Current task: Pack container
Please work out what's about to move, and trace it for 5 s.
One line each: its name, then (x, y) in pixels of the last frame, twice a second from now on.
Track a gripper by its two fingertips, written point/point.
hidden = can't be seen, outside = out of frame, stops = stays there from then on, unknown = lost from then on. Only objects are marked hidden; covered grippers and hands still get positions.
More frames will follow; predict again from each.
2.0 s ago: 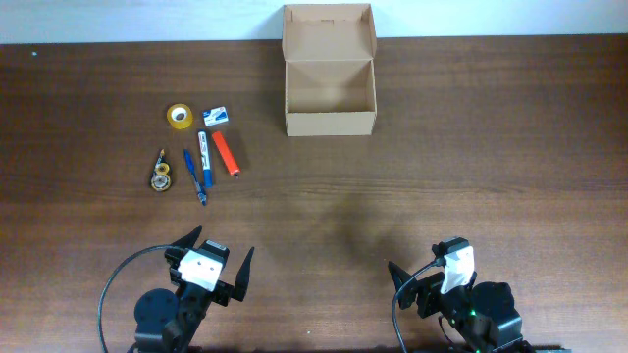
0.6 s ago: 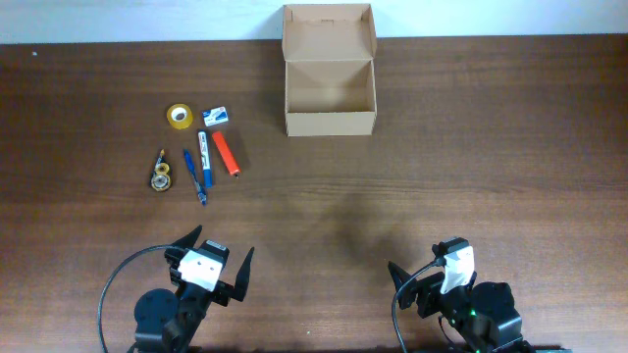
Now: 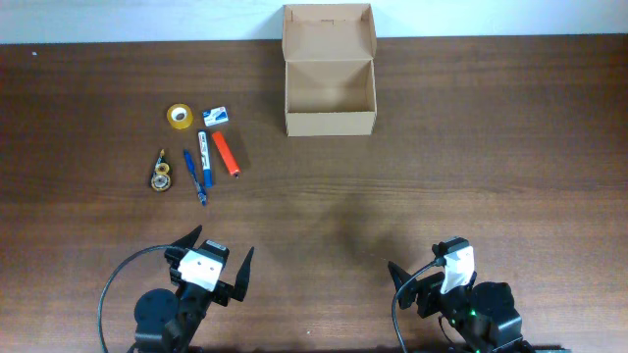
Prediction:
open cardboard box: (330, 73) (330, 73) (330, 73) (330, 73) (330, 73) (330, 73) (330, 73) (329, 75) (327, 89) (318, 106) (319, 122)
robot's right gripper: (391, 265)/(431, 249) (391, 257)/(427, 249) (384, 250)/(418, 242) (364, 201)/(403, 192) (365, 105)/(409, 95) (362, 85)/(400, 75) (364, 86)/(388, 79) (364, 90)/(386, 83) (376, 89)/(376, 89) (363, 111)/(363, 111) (356, 146)/(356, 146)

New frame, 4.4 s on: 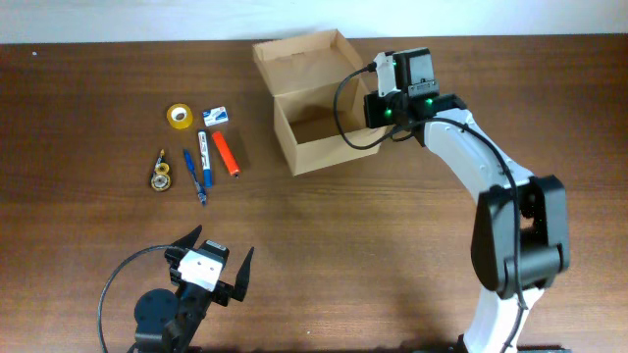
open cardboard box: (318, 103) (319, 119) (319, 135) (318, 144) (315, 146) (318, 155) stops
robot's right gripper: (367, 104)/(368, 104) (352, 144)/(352, 144) (364, 148)/(364, 148) (368, 141)/(368, 141) (359, 156)/(360, 156) (365, 167)/(366, 167) (346, 174)/(391, 173) (352, 180)/(400, 171) (375, 203)/(421, 184) (388, 219)/(431, 195) (395, 237)/(437, 207)

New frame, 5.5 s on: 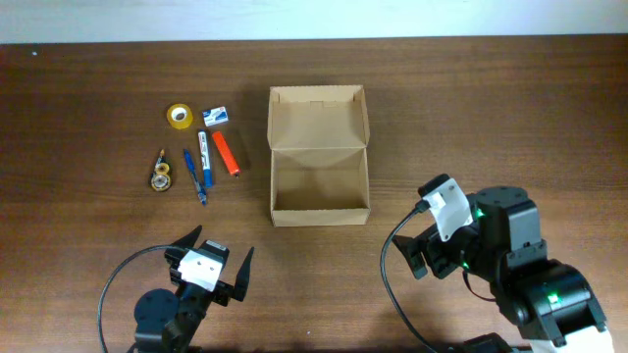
robot's left gripper: (203, 230)/(251, 249) (203, 230)/(251, 249) (203, 230)/(251, 249) (203, 230)/(251, 249) (203, 230)/(251, 249) (203, 230)/(251, 249) (203, 230)/(251, 249) (203, 230)/(251, 249) (204, 230)/(252, 249) (203, 232)/(249, 241) (162, 217)/(216, 212)
robot's right gripper: (394, 238)/(437, 207) (388, 238)/(428, 210) (399, 233)/(442, 207) (405, 230)/(450, 204) (393, 232)/(437, 198) (378, 243)/(419, 205) stops

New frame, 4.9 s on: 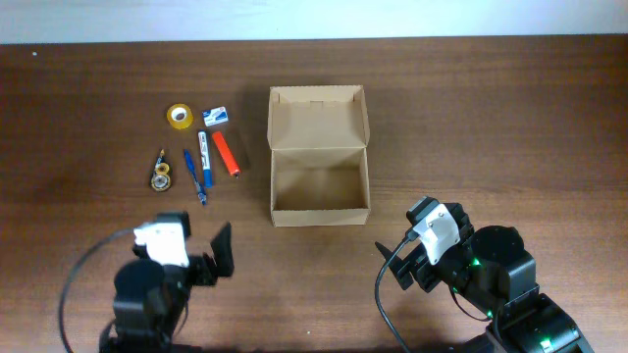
robot's left gripper: (174, 225)/(226, 224) (136, 167)/(191, 155) (137, 144)/(186, 134) (165, 136)/(212, 130) (201, 159)/(244, 146) (207, 159)/(241, 147) (215, 157)/(242, 147) (222, 156)/(241, 149) (221, 158)/(239, 151) (223, 159)/(238, 153) (226, 160)/(233, 157)

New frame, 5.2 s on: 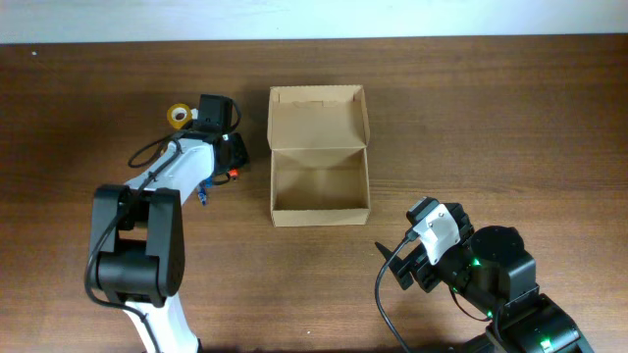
orange-red stapler: (226, 156) hidden hidden (313, 175) (315, 183) (312, 190) (309, 198) (304, 202) stops
robot's left gripper: (226, 162)/(233, 159) (226, 102)/(235, 101) (295, 131)/(301, 138) (315, 174)/(317, 182) (315, 191)/(316, 198) (311, 194)/(313, 201) (307, 195)/(309, 203) (302, 190)/(307, 211) (303, 136)/(310, 151) (235, 97)/(249, 107) (184, 90)/(205, 88)

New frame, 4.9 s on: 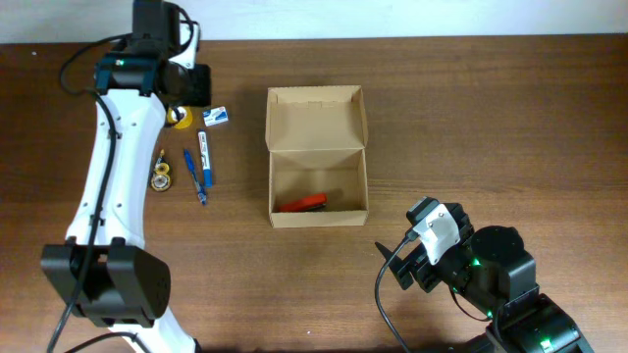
robot's left gripper: (185, 89)/(203, 89) (208, 117)/(225, 112) (193, 106)/(234, 93) (197, 107)/(237, 90) (197, 117)/(234, 96) (198, 128)/(233, 109) (202, 126)/(232, 110) (204, 123)/(230, 110) (204, 122)/(229, 111) stops

